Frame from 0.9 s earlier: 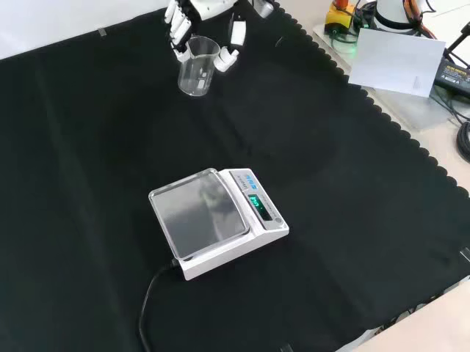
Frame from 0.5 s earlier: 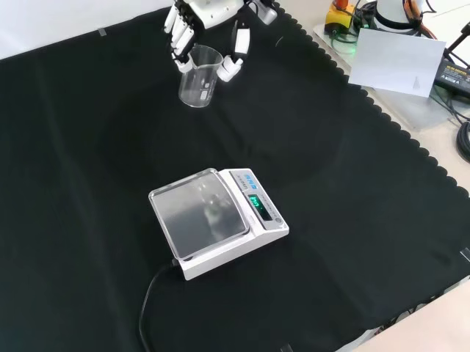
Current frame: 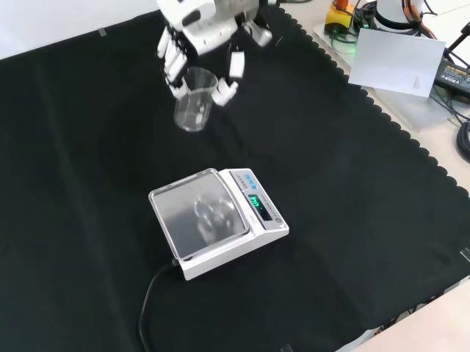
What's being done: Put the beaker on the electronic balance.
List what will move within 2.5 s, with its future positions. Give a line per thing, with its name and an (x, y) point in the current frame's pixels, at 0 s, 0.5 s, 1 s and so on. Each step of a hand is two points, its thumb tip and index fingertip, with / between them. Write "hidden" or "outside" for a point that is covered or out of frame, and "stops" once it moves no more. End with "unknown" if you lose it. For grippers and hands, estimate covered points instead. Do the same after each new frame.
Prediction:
clear beaker: (195, 100) (204, 137) (211, 168) (211, 173) (209, 184) (204, 195)
white robot hand: (215, 98)/(179, 95) (224, 135)/(188, 136) (231, 166)/(195, 170) (231, 170)/(196, 175) (228, 181)/(192, 185) (222, 192)/(186, 196)

